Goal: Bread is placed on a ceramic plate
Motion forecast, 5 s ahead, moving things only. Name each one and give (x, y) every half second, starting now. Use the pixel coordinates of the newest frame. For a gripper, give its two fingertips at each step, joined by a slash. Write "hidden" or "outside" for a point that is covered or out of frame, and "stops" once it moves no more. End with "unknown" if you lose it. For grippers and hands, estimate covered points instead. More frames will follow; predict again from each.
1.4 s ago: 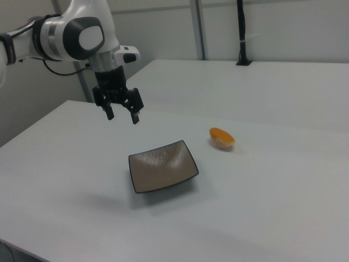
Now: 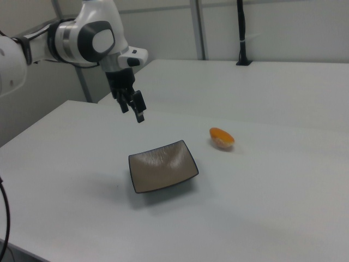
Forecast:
orange bread roll: (222, 138) (222, 138) (222, 138) (222, 138) (222, 138) (222, 137) (224, 132) (204, 131) (178, 131) (165, 147) (163, 168)
gripper: (141, 121)/(126, 113) (161, 117)/(158, 101) (195, 122)/(198, 101) (217, 140)/(222, 118) (219, 144)/(224, 123) (220, 145)/(223, 129) (222, 139)/(224, 133) (222, 116)/(222, 109) (194, 118)/(194, 112) (157, 143)/(156, 137) (155, 152)/(153, 135)

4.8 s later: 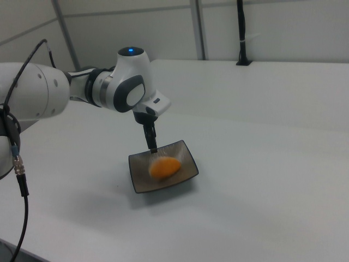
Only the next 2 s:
orange bread roll: (165, 168) (161, 169) (158, 168) (156, 166) (154, 165)
gripper: (155, 151)/(153, 139) (155, 147)/(152, 130) (147, 139)/(131, 128) (146, 130)/(122, 125) (149, 127)/(125, 124)

